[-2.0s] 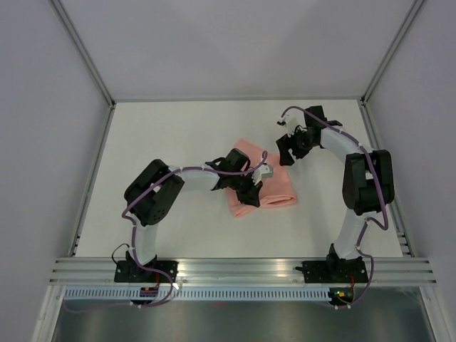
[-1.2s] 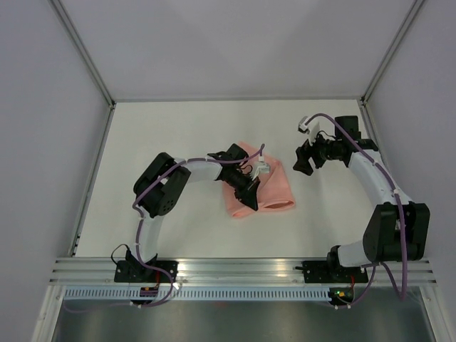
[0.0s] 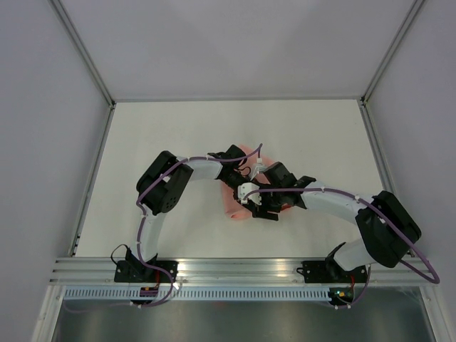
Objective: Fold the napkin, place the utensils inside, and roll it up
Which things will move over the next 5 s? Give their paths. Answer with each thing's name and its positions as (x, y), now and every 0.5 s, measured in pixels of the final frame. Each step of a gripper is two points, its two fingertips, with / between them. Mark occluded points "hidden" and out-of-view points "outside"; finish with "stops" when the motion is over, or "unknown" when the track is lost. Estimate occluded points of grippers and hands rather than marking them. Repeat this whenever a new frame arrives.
pink cloth napkin: (254, 185) (254, 185) (254, 185) (257, 184) (259, 186) (263, 188) (265, 188) (265, 188) (266, 188) (270, 187) (271, 187)
robot's left gripper: (255, 212)/(255, 212) (254, 211)/(255, 212) (251, 208)/(253, 210) (246, 200)/(248, 202) (243, 183)/(246, 186) (247, 192)/(251, 198) (263, 206)/(265, 216) (264, 209)/(266, 222) (267, 207)/(269, 218) (271, 212)/(272, 216) (273, 214)/(273, 216)
robot's right gripper: (261, 217)/(260, 198) (261, 215)/(261, 206) (261, 212)/(261, 208) (260, 210)/(260, 208) (266, 213)/(266, 212) (268, 216)/(268, 215) (270, 217)/(270, 217) (270, 217)/(270, 217) (270, 217)/(270, 216) (273, 215)/(273, 215) (274, 215)/(274, 213)

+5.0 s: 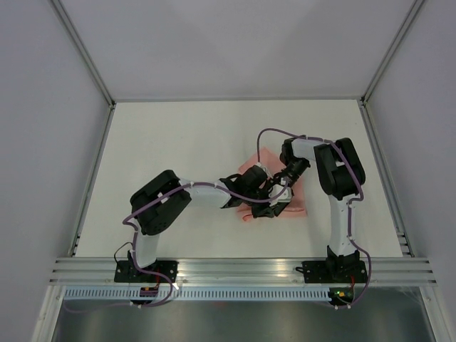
pink cloth napkin: (271, 187) (272, 191) (271, 196) (269, 197) (269, 197) (265, 196) (261, 193) (258, 191) (260, 195) (263, 200) (264, 201)
robot's left gripper: (273, 215)/(273, 217) (275, 216)/(275, 217) (271, 226)/(271, 227) (270, 227)/(270, 228) (269, 226)/(269, 226) (267, 225)/(267, 225) (264, 218)/(265, 218) (255, 190)/(257, 191) (235, 178)/(238, 180) (246, 199)/(249, 205) (259, 223)/(260, 231)
robot's right gripper: (274, 215)/(275, 212) (277, 202)/(279, 197) (285, 184)/(289, 175) (283, 209)/(284, 193) (272, 229)/(270, 212) (269, 226)/(268, 219) (267, 221)/(267, 218) (265, 218)/(264, 216) (265, 219)/(265, 219) (270, 229)/(270, 228) (271, 229)/(271, 229)

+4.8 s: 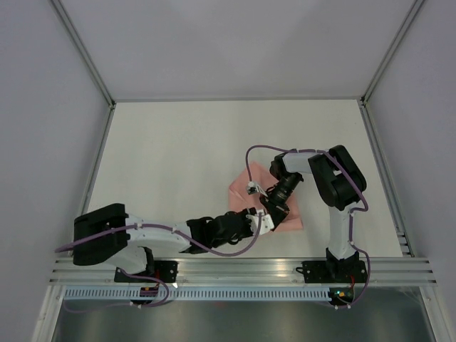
robot's left gripper: (256, 214)/(259, 221) (264, 222)/(266, 231) (268, 224)/(269, 230) (273, 226)/(273, 229) (273, 225)/(274, 228) (272, 224)/(272, 226) (271, 223)/(271, 224) (271, 223)/(271, 224) (268, 221)/(269, 222) (262, 213)/(264, 215) (241, 189)/(244, 191)
robot's right gripper: (271, 229)/(271, 229) (271, 229)/(271, 228) (271, 229)/(271, 229) (275, 229)/(275, 228) (273, 215)/(273, 207) (280, 188)/(284, 177) (284, 216)/(286, 200) (275, 229)/(274, 213) (271, 223)/(271, 221) (268, 220)/(268, 218) (269, 219)/(269, 218)

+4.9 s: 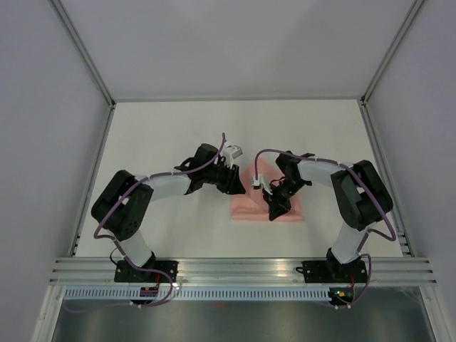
pink cloth napkin: (266, 193) (272, 200) (272, 202) (274, 201) (274, 199) (273, 197) (273, 196) (273, 195) stops
robot's left gripper: (242, 189)/(245, 191) (248, 200)/(255, 210) (264, 214)/(267, 227) (272, 222)/(273, 224) (276, 221)/(276, 221) (273, 220)/(273, 220) (273, 218)/(273, 218) (273, 218)/(273, 218) (273, 218)/(273, 218) (269, 214)/(272, 215) (253, 182)/(257, 184)
robot's right gripper: (270, 219)/(269, 218) (273, 226)/(273, 226) (274, 227)/(274, 227) (275, 227)/(275, 226) (278, 220)/(279, 213) (290, 184)/(294, 176) (296, 198)/(301, 184) (281, 218)/(283, 200) (275, 222)/(275, 208) (273, 217)/(273, 213) (273, 216)/(273, 212)

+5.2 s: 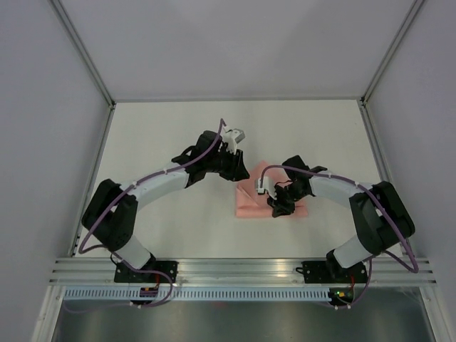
robot's left gripper: (245, 174)/(249, 176) (249, 193)/(254, 199) (267, 206)/(270, 215) (272, 209)/(275, 218) (274, 213)/(275, 216) (277, 213)/(278, 216) (279, 210)/(279, 214) (278, 209)/(279, 212) (277, 209)/(278, 210) (275, 212)/(276, 212) (270, 210)/(272, 212)
robot's right gripper: (273, 215)/(273, 212) (273, 214)/(273, 212) (274, 216)/(274, 214) (274, 215)/(274, 214) (276, 216)/(276, 215) (278, 214)/(278, 211) (279, 194)/(281, 186) (303, 170)/(309, 161) (297, 205)/(302, 189) (277, 219)/(279, 201) (273, 213)/(274, 208)

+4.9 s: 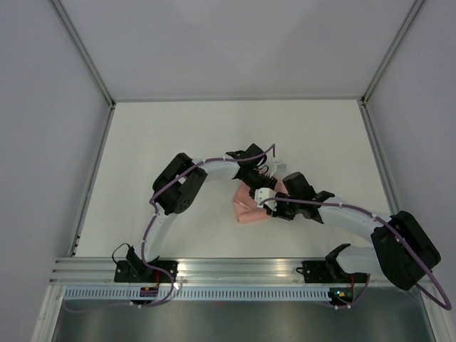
pink cloth napkin: (269, 198) (262, 196) (259, 195) (264, 198) (268, 200) stops
robot's left gripper: (270, 211)/(272, 212) (260, 194)/(263, 196) (231, 170)/(237, 173) (225, 183)/(231, 188) (253, 204)/(257, 213) (265, 208)/(267, 217) (268, 210)/(269, 214) (271, 209)/(272, 213) (271, 208)/(272, 211) stops
robot's right gripper: (274, 214)/(274, 208) (269, 211)/(269, 206) (264, 207)/(264, 205) (267, 210)/(267, 209) (269, 212)/(269, 211) (270, 213)/(270, 212) (271, 213)/(271, 212) (272, 203)/(274, 197) (285, 171)/(291, 161) (293, 201)/(300, 182) (275, 220)/(276, 200)

